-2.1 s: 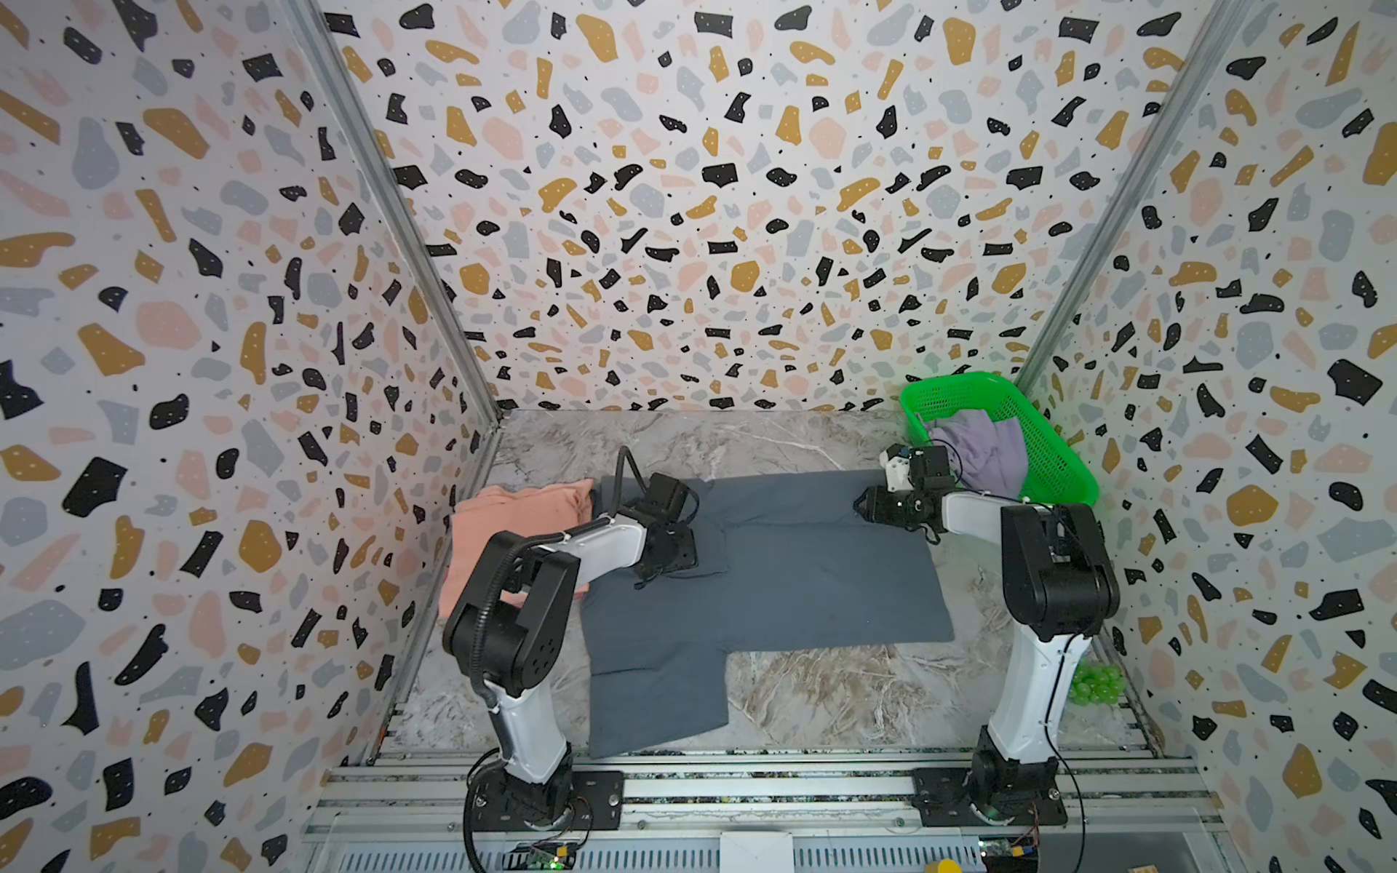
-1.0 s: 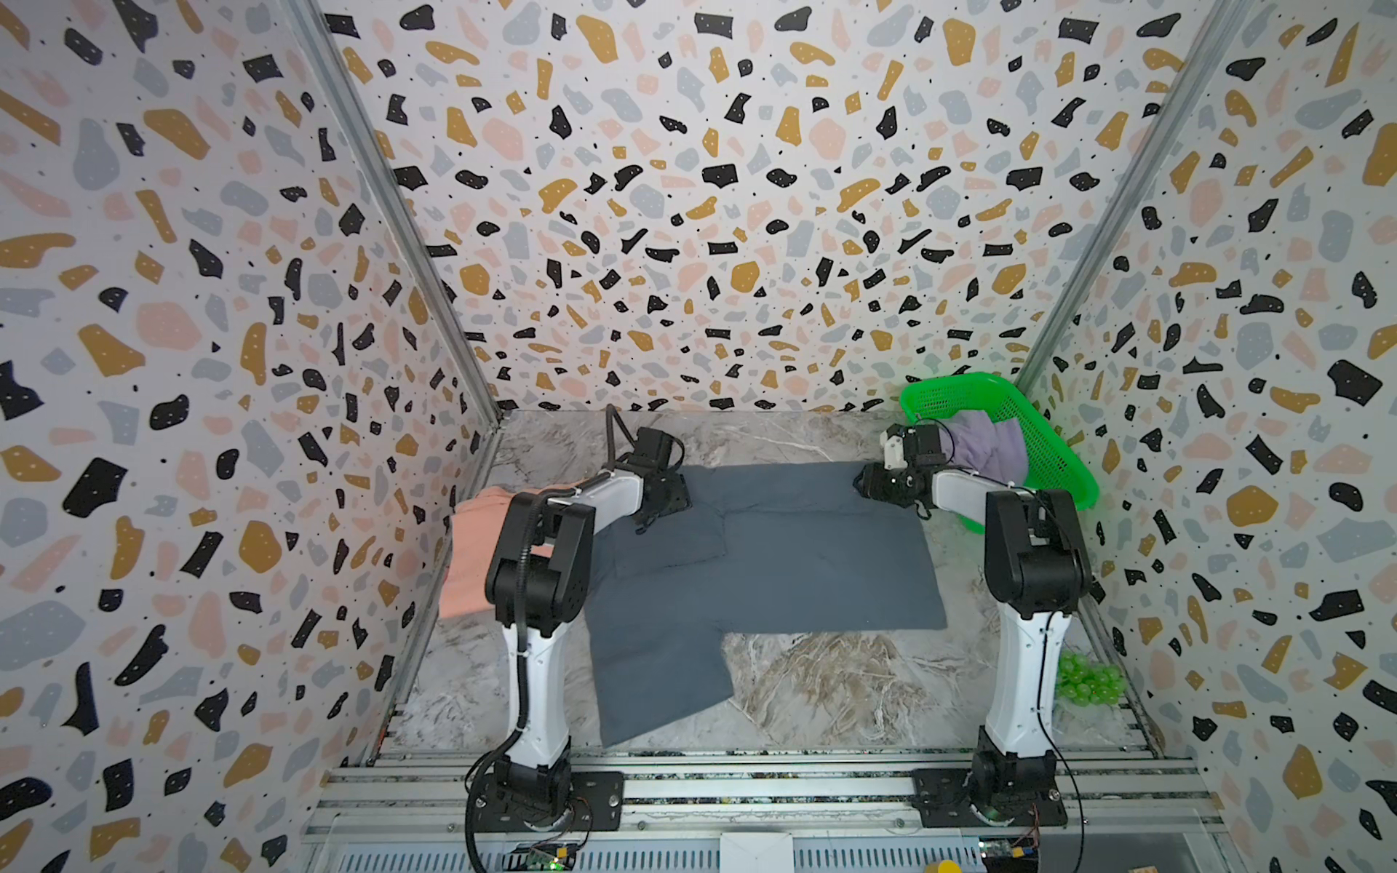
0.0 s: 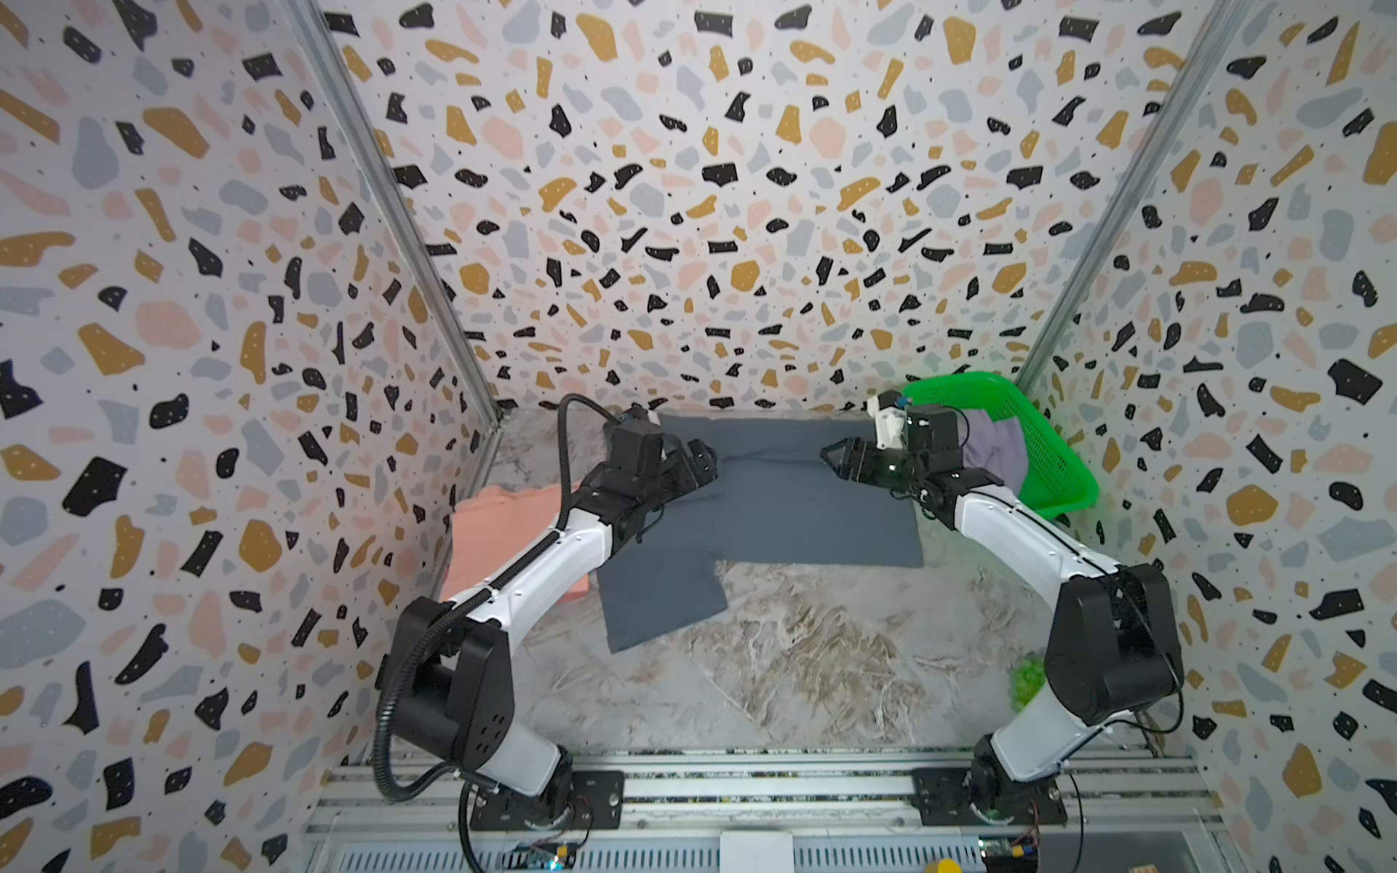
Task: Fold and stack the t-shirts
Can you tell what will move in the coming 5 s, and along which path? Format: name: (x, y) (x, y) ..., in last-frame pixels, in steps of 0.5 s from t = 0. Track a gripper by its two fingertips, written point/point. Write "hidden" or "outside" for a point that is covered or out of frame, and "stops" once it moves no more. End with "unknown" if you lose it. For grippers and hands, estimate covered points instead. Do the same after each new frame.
left gripper: (712, 480)/(705, 443) (692, 540)/(689, 505) (659, 607)/(659, 567) (635, 648)/(626, 629) (640, 642)/(635, 629) (635, 631)/(635, 624) (629, 619)/(628, 612) (646, 547)/(644, 541) (646, 450)/(645, 440) (653, 438)/(648, 419) (673, 483)/(674, 471)
right gripper: (834, 474)/(825, 447) (846, 531)/(831, 501) (877, 539)/(869, 511) (882, 565)/(882, 546) (899, 570)/(904, 552) (895, 561)/(897, 552) (913, 570)/(914, 563) (914, 539)/(914, 533) (898, 483)/(899, 475) (880, 473)/(882, 461) (856, 479)/(856, 467)

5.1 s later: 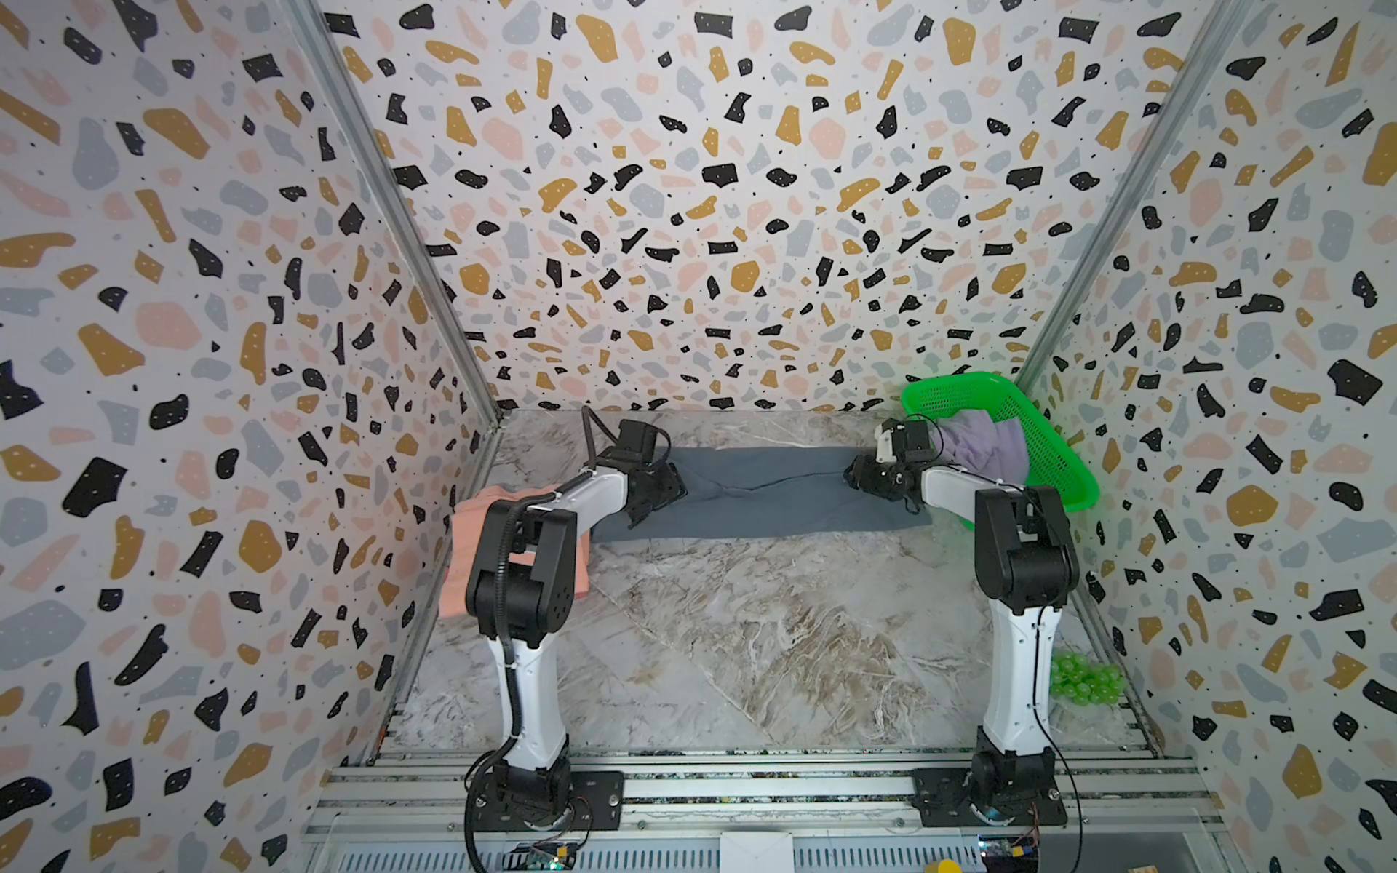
grey-blue t-shirt: (757, 493) (769, 510) (772, 537) (771, 563) (769, 557) (768, 553) (768, 552) (768, 552) (768, 552) (769, 558) (769, 546)
left gripper: (679, 495)/(681, 485) (694, 463)/(694, 453) (720, 455)/(720, 445) (744, 465)/(744, 454) (765, 462)/(765, 451) (755, 515)/(755, 498) (734, 605)/(734, 582) (722, 682)/(725, 666) (721, 691)/(723, 681) (728, 690)/(729, 684) (744, 629)/(744, 623)
right gripper: (849, 480)/(849, 469) (820, 546)/(821, 536) (793, 596)/(795, 588) (784, 625)/(786, 617) (773, 629)/(776, 619) (797, 643)/(795, 628) (834, 666)/(828, 647) (831, 696)/(829, 681) (828, 690)/(828, 681) (830, 687)/(830, 681) (829, 622)/(829, 615)

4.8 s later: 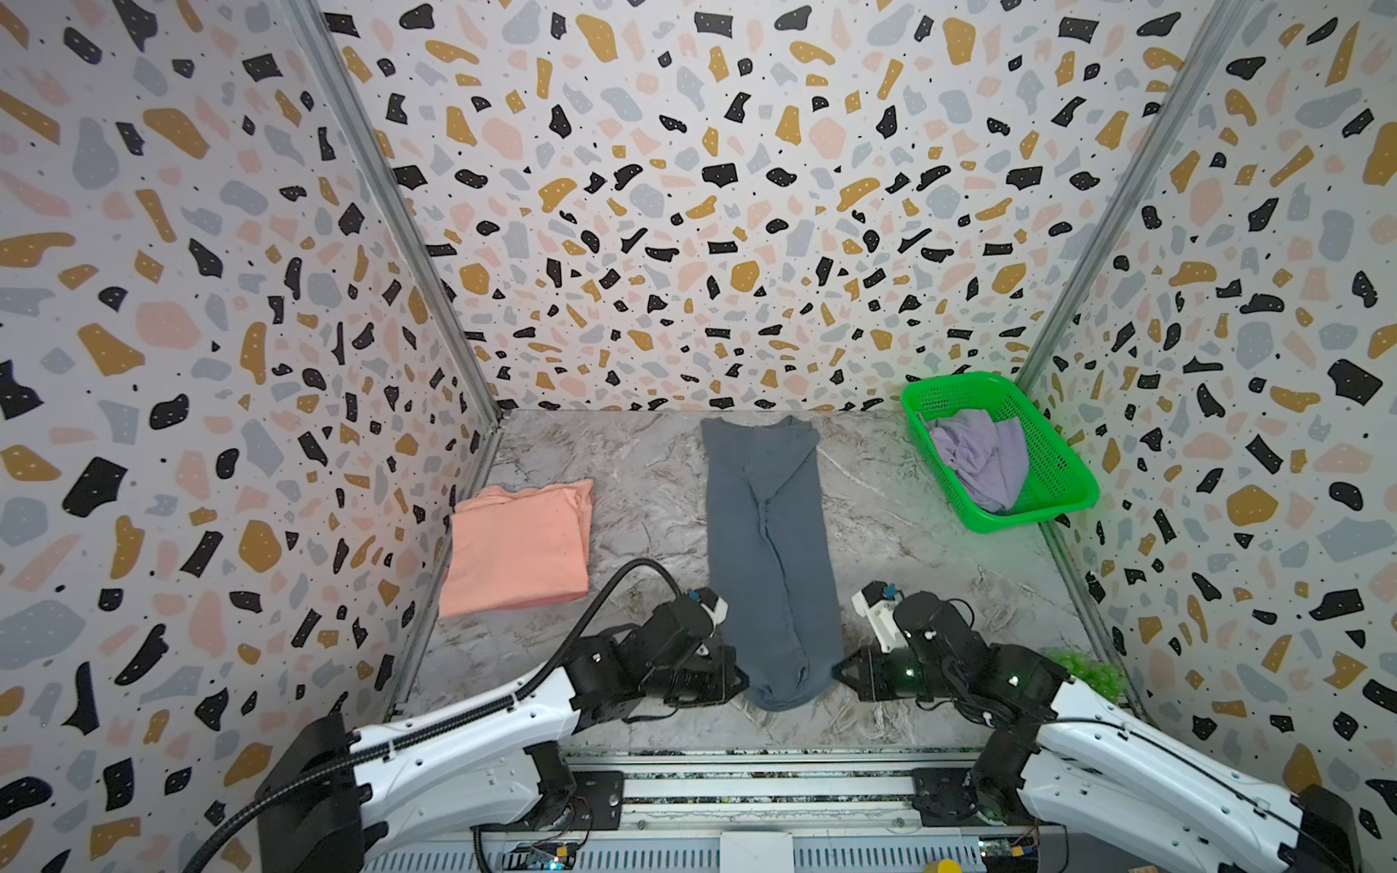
grey-blue t-shirt: (771, 567) (768, 521) (766, 512) (766, 511) (766, 511) (764, 514) (767, 555) (770, 544) (771, 535) stops
left gripper: (744, 687)/(744, 681) (739, 554)/(737, 544) (722, 502)/(716, 480) (716, 587)/(712, 568) (721, 599)/(720, 588) (719, 598)/(719, 591) (725, 624)/(725, 618) (727, 552)/(727, 545) (724, 477)/(716, 457) (714, 508)/(706, 486) (715, 559)/(708, 540)
right gripper: (834, 677)/(834, 670) (826, 557)/(825, 548) (829, 524)/(825, 508) (835, 596)/(832, 580) (820, 600)/(820, 590) (816, 596)/(816, 589) (822, 616)/(822, 610) (819, 559)/(819, 552) (815, 491)/(812, 475) (792, 517)/(787, 497) (778, 558)/(772, 537)

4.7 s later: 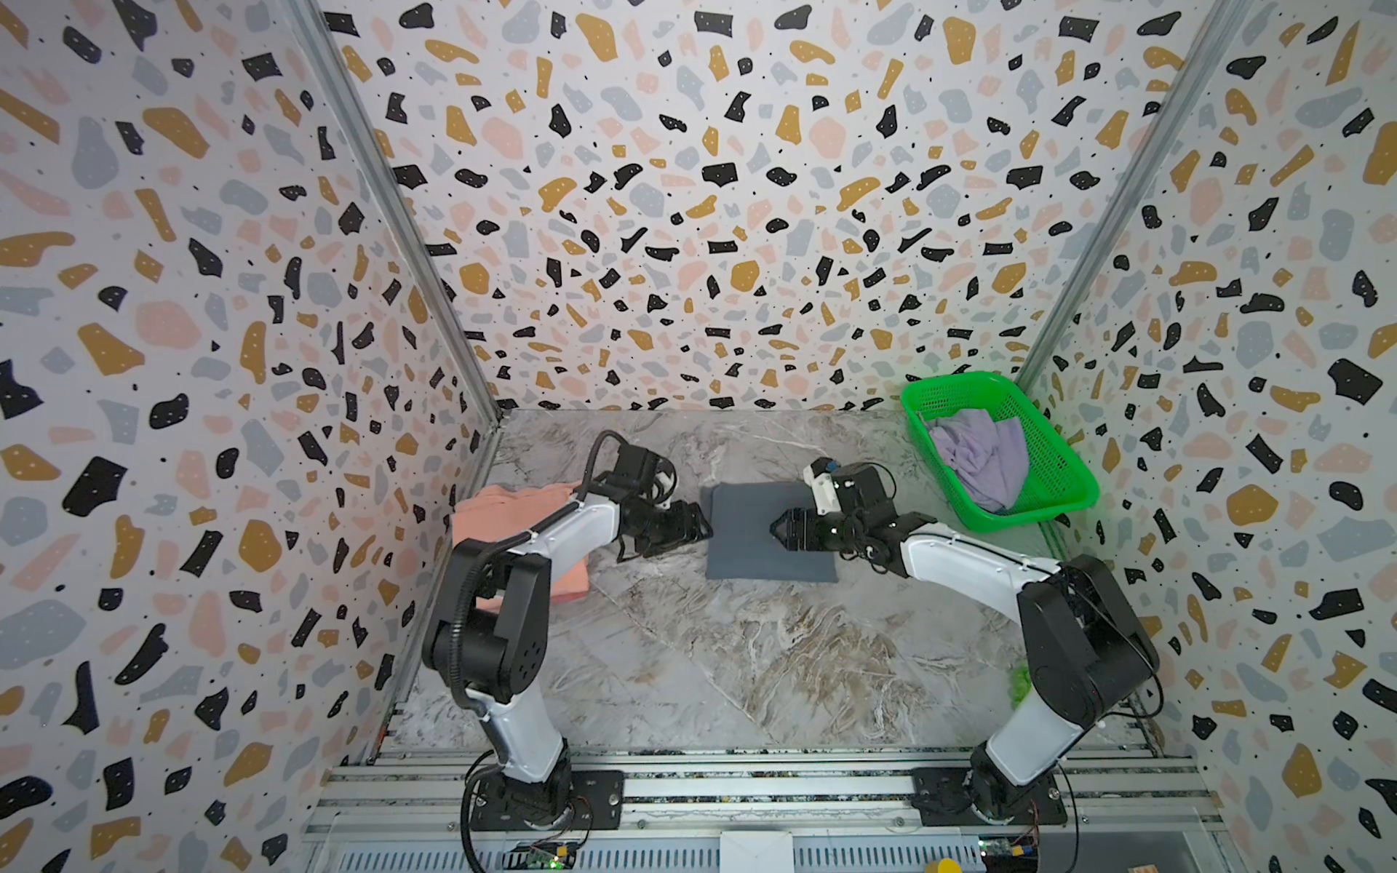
grey-blue t-shirt: (771, 533) (771, 533) (771, 533) (773, 533) (773, 535) (775, 538) (774, 541) (773, 546) (762, 544) (702, 532) (630, 533)
left gripper: (709, 537)/(703, 515) (718, 574)/(712, 557) (719, 557)/(714, 540) (720, 540)/(714, 517) (709, 552)/(715, 511) (705, 559)/(723, 511) (711, 556)/(731, 517) (714, 558)/(725, 529) (705, 551)/(712, 533) (664, 518)/(671, 512) (623, 500)/(632, 498)
right gripper: (779, 541)/(775, 522) (777, 570)/(771, 548) (758, 574)/(748, 550) (735, 568)/(728, 548) (739, 572)/(732, 549) (747, 579)/(738, 555) (749, 591)/(739, 567) (749, 597)/(738, 573) (759, 578)/(748, 555) (841, 500)/(824, 463) (867, 474)/(854, 438)

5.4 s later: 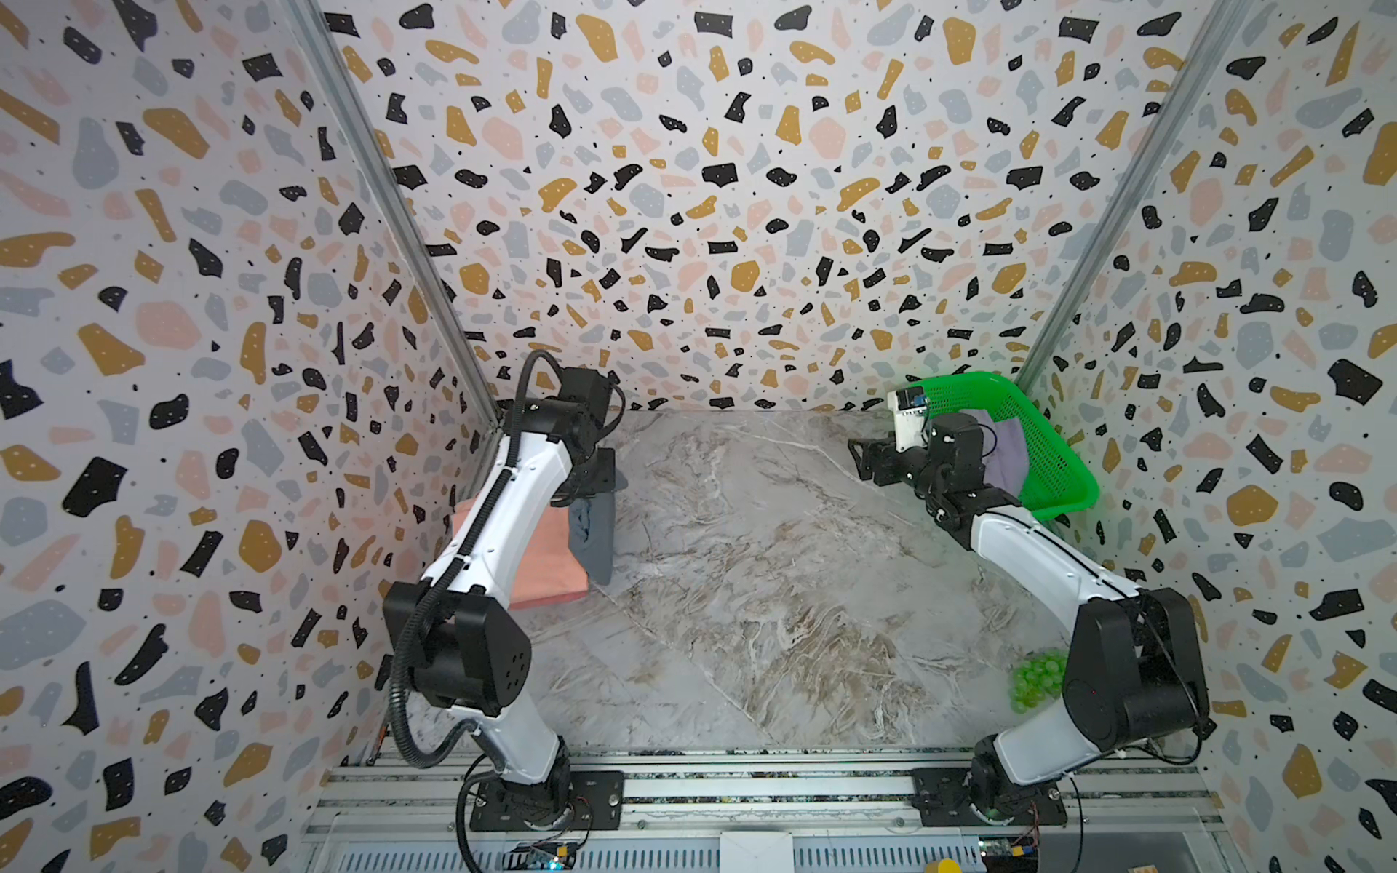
grey-blue t-shirt: (589, 517) (572, 515) (559, 531) (543, 540) (526, 544) stops
left gripper: (585, 485)/(594, 480) (563, 485)/(572, 480) (539, 503)/(548, 499) (522, 510)/(531, 505) (521, 489)/(533, 477) (628, 470)/(620, 433) (596, 511)/(605, 493) (554, 557)/(583, 561) (551, 553)/(582, 556) stops
right gripper: (862, 476)/(849, 443) (860, 480)/(847, 445) (860, 480)/(847, 446) (860, 480)/(847, 447) (863, 479)/(851, 446) (887, 490)/(882, 456) (905, 526)/(909, 493) (923, 563)/(936, 533) (918, 567)/(928, 533) (912, 571)/(920, 534) (908, 574)/(915, 535)

